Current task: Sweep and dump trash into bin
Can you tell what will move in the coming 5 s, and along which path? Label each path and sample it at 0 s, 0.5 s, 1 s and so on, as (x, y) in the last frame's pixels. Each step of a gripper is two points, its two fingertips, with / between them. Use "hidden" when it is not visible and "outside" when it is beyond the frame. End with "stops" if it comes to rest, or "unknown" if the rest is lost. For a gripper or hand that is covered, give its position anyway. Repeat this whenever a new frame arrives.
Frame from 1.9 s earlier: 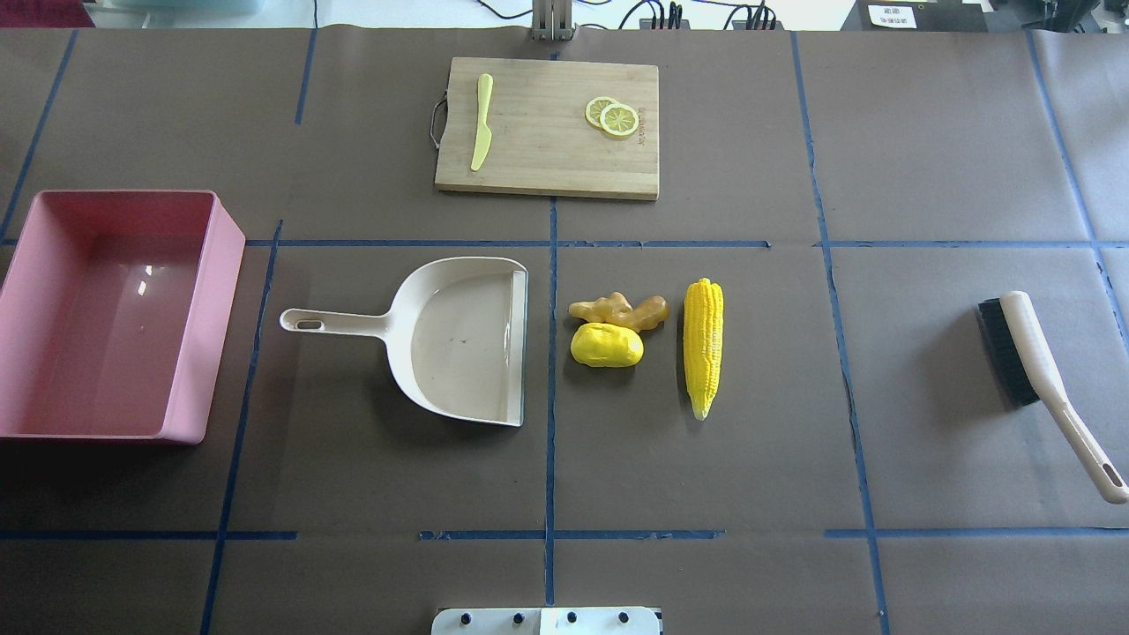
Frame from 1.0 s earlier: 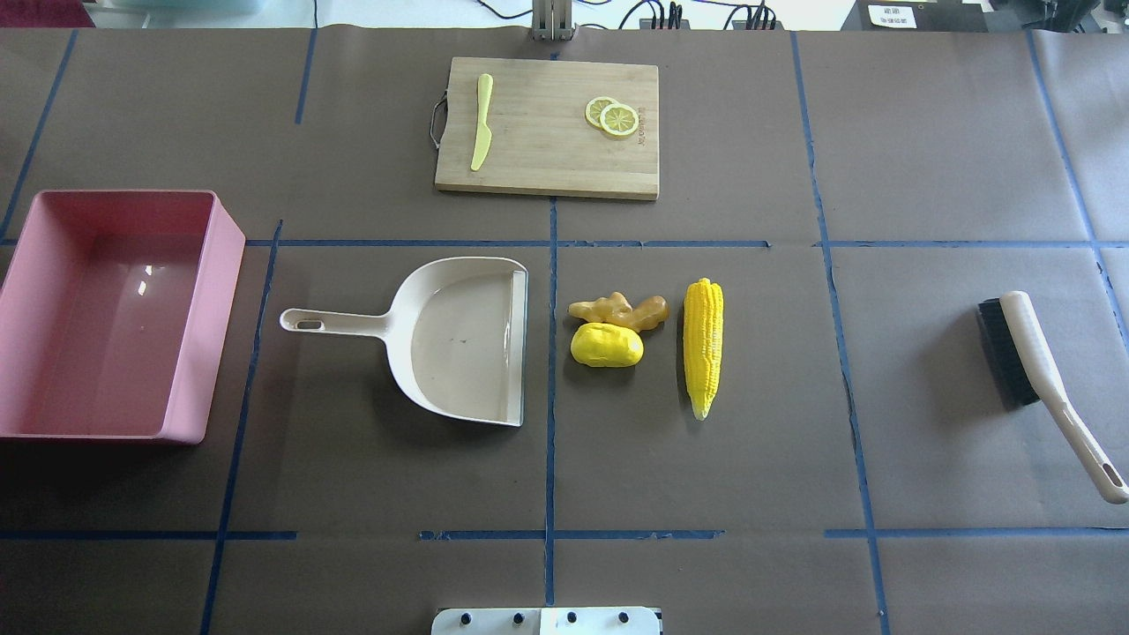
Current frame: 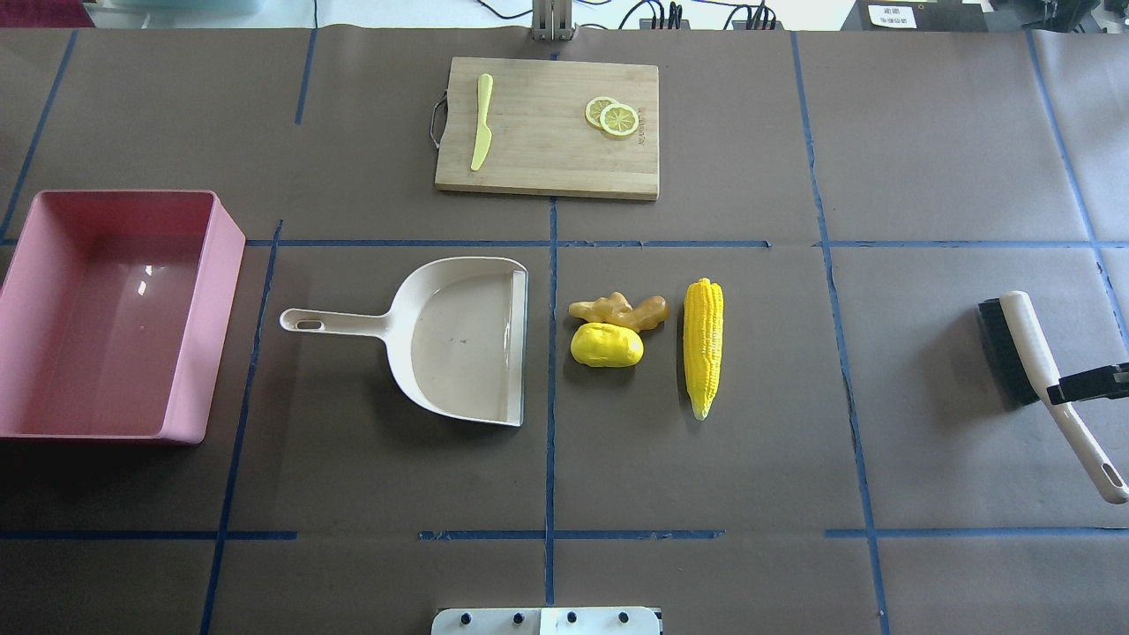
robot's left gripper: outside outside outside outside outside outside outside outside (9, 153)/(41, 209) (170, 162)/(185, 225) (285, 214)/(288, 280)
robot's right gripper: (1048, 396)/(1110, 389) (1036, 427)/(1098, 417) (1032, 441)/(1087, 430) (1048, 440)/(1065, 437) (1047, 439)/(1064, 436) (1047, 439)/(1064, 436) (1046, 438)/(1063, 435) stops

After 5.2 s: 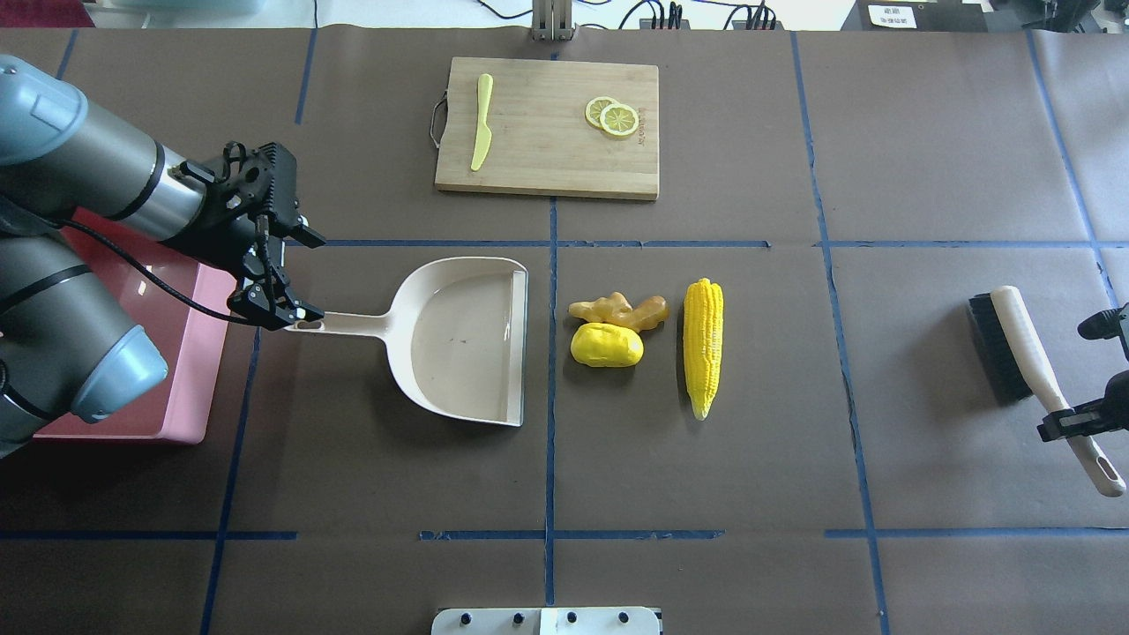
beige dustpan: (441, 337) (441, 337) (441, 337) (441, 337) (441, 337) (441, 337) (441, 337) (441, 328) (439, 304) (436, 285) (448, 300)
robot's left gripper: (322, 249)/(320, 315) (353, 279)/(347, 345) (347, 279)/(339, 344) (346, 291)/(338, 354) (353, 305)/(345, 367) (351, 311)/(345, 371) (352, 321)/(347, 367) (354, 331)/(352, 352) (348, 291)/(345, 313) (343, 282)/(342, 304) (356, 301)/(354, 322)

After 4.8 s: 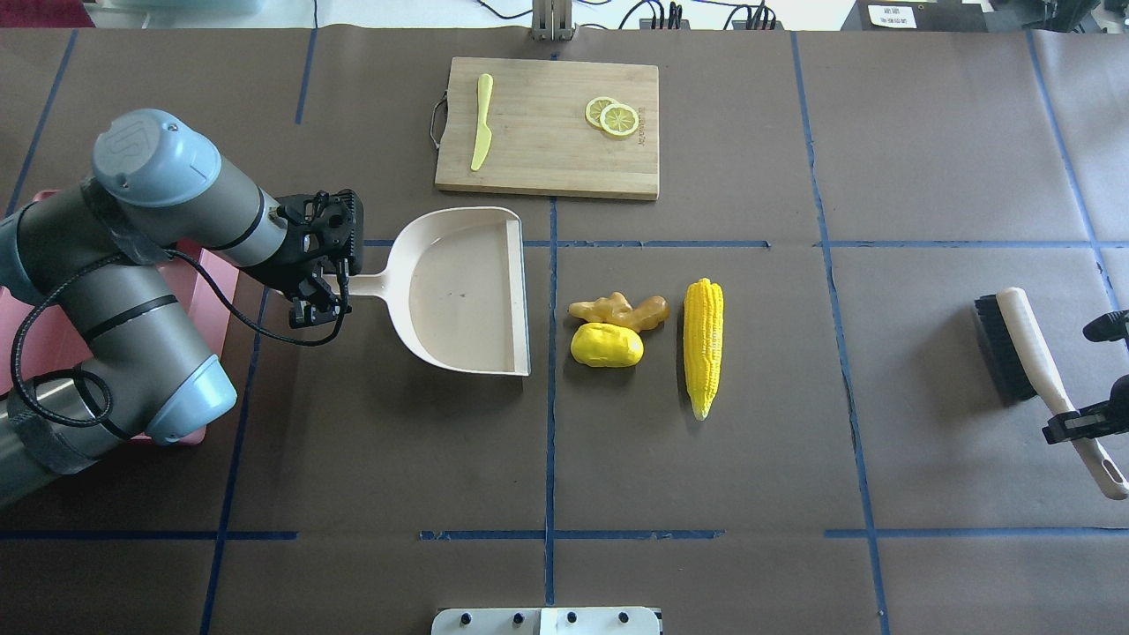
beige dustpan: (441, 289) (460, 318) stops
beige hand brush with black bristles: (1037, 372) (1037, 372) (1027, 368) (1015, 362) (990, 355) (893, 338) (837, 352) (781, 366) (726, 379) (695, 374) (664, 368)
yellow corn cob: (702, 346) (702, 346) (702, 346) (702, 346) (702, 346) (702, 346) (698, 345) (695, 345) (691, 344) (662, 341) (637, 337)
ginger root: (619, 312) (619, 312) (619, 312) (619, 312) (619, 312) (619, 312) (619, 312) (619, 312) (618, 312) (597, 311) (574, 308)
yellow toy potato: (607, 346) (607, 346) (607, 346) (607, 346) (607, 346) (607, 346) (607, 346) (607, 346) (607, 346) (600, 346) (582, 346)
robot's left gripper: (347, 291)/(347, 313) (370, 315)/(368, 336) stops
robot's right gripper: (1044, 437)/(1061, 433) (1044, 437)/(1061, 434) (1042, 436)/(1059, 433) (1040, 435)/(1057, 432) (992, 418)/(1009, 416) (885, 398)/(901, 400) (793, 404)/(811, 405) (741, 436)/(759, 437) (709, 446)/(727, 449) (673, 442)/(691, 444) (643, 435)/(662, 438)

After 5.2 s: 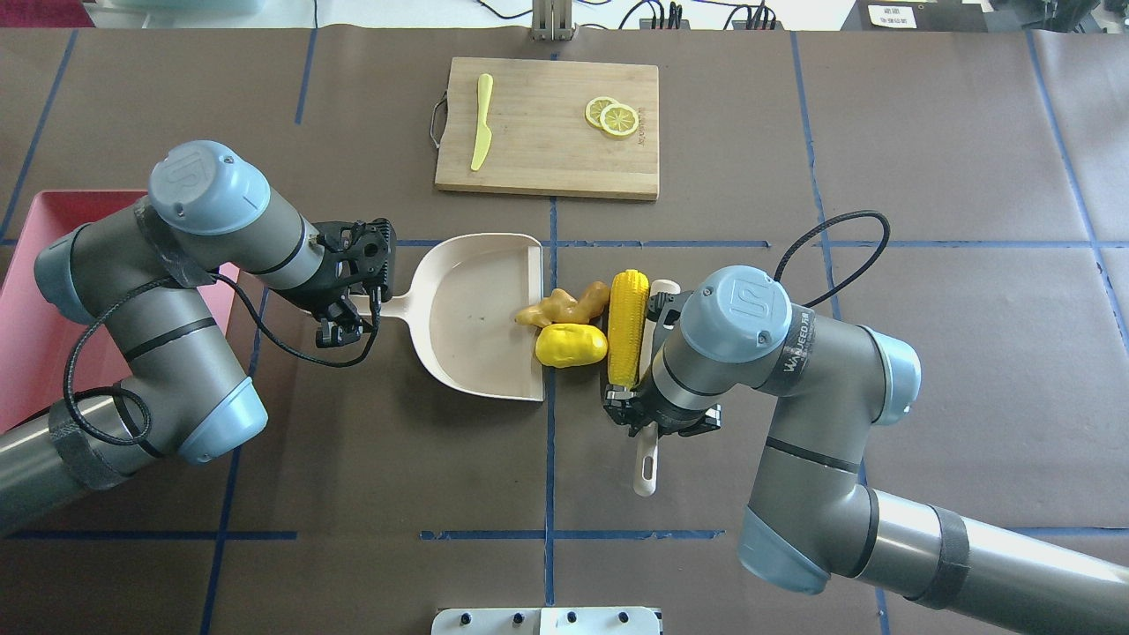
beige hand brush with black bristles: (651, 365) (635, 367) (622, 367) (608, 363) (599, 363) (585, 361) (565, 356) (546, 351) (528, 348) (515, 351) (510, 354)
yellow corn cob: (626, 335) (608, 333) (595, 331) (582, 328) (575, 326) (562, 322) (542, 316) (526, 310) (509, 304) stops
ginger root: (564, 307) (554, 305) (546, 301) (537, 298) (531, 296) (518, 285) (498, 265) (481, 276) (470, 283) stops
yellow toy potato: (571, 346) (561, 338) (549, 337) (539, 343) (534, 344) (519, 341) (497, 337) (480, 333) (462, 335) stops
robot's right gripper: (631, 432)/(649, 435) (612, 433)/(630, 437) (597, 433)/(616, 437) (582, 431)/(601, 435) (576, 431)/(595, 435) (566, 431)/(585, 435) (543, 424)/(562, 428) (523, 419)/(542, 423) (505, 417)/(524, 420) (489, 423)/(509, 425) (487, 425)/(507, 427)

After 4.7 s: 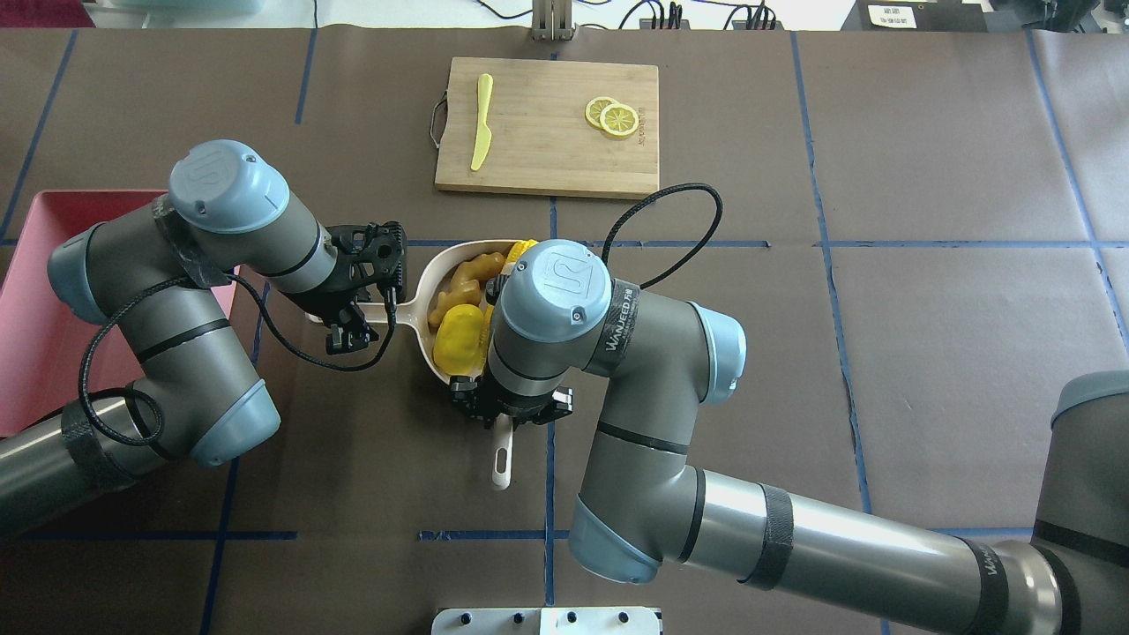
beige dustpan: (468, 319) (468, 319) (468, 319) (468, 319) (469, 319) (469, 319) (471, 317) (477, 307) (446, 266) (365, 199) (286, 171)
beige hand brush with black bristles: (512, 353) (509, 354) (507, 356) (512, 354) (533, 353) (601, 367) (632, 375) (645, 376) stops
yellow corn cob: (501, 303) (503, 305) (505, 306) (507, 307) (509, 307) (513, 307) (516, 303) (521, 291) (488, 247) (414, 178) (338, 153)
ginger root: (466, 284) (466, 285) (466, 285) (466, 286) (468, 286) (469, 286) (469, 282) (472, 273) (439, 231) (368, 162) (298, 129)
yellow toy potato: (459, 340) (459, 340) (460, 340) (461, 340) (462, 341) (462, 342) (464, 339) (467, 331) (430, 292) (353, 227) (272, 197)
robot's left gripper: (375, 320)/(374, 341) (375, 320)/(374, 341) (375, 321)/(375, 342) (376, 322)/(376, 343) (377, 322)/(377, 344) (376, 323)/(376, 344) (375, 321)/(375, 343) (377, 313)/(377, 336) (341, 285)/(341, 308) (263, 220)/(261, 244) (186, 165)/(182, 190)
robot's right gripper: (488, 424)/(507, 426) (487, 426)/(507, 428) (486, 427)/(506, 429) (486, 429)/(506, 431) (511, 422)/(531, 424) (591, 440)/(612, 440) (635, 448)/(655, 447) (640, 446)/(659, 445) stops

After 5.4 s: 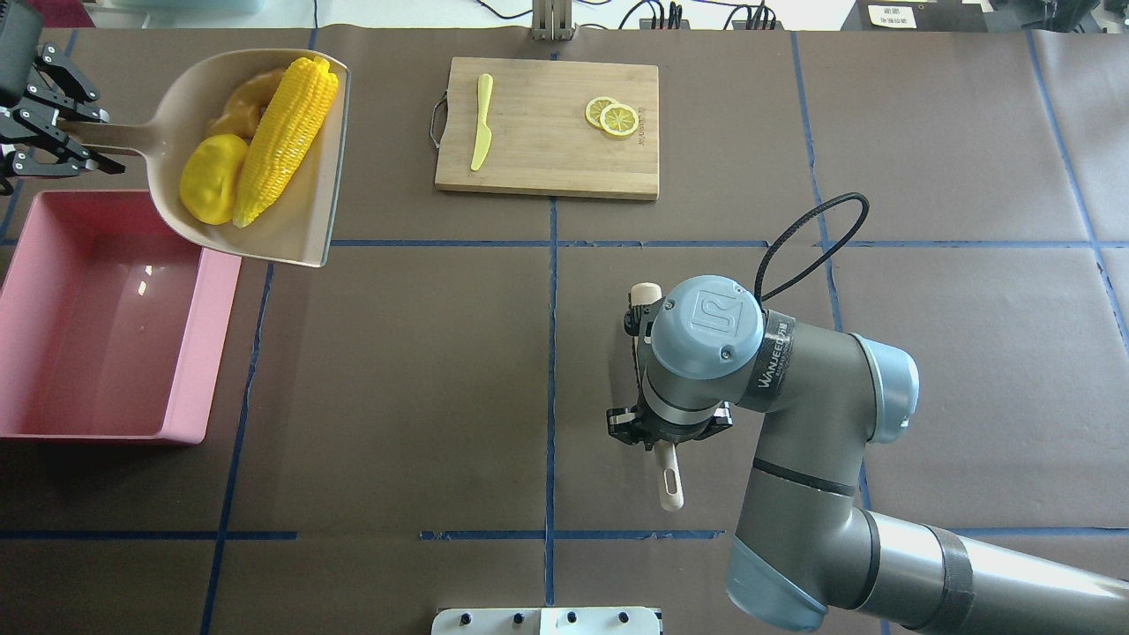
beige dustpan: (229, 153) (149, 173) (103, 190) (61, 206) (25, 220) (25, 216) (10, 225) (1, 226) (0, 230) (26, 207) (61, 176)
yellow corn cob: (284, 138) (212, 163) (164, 183) (119, 202) (92, 226) (160, 272) (190, 286) (200, 288) stops
ginger root: (247, 108) (172, 125) (123, 142) (77, 159) (38, 172) (36, 168) (40, 215) (138, 304) (144, 326) stops
yellow toy potato: (213, 178) (133, 194) (86, 211) (42, 229) (5, 243) (4, 237) (5, 268) (93, 353) (144, 377) (146, 376) (136, 371)
robot's left gripper: (130, 148)/(124, 173) (43, 147)/(34, 172) outside outside outside outside outside outside outside outside outside

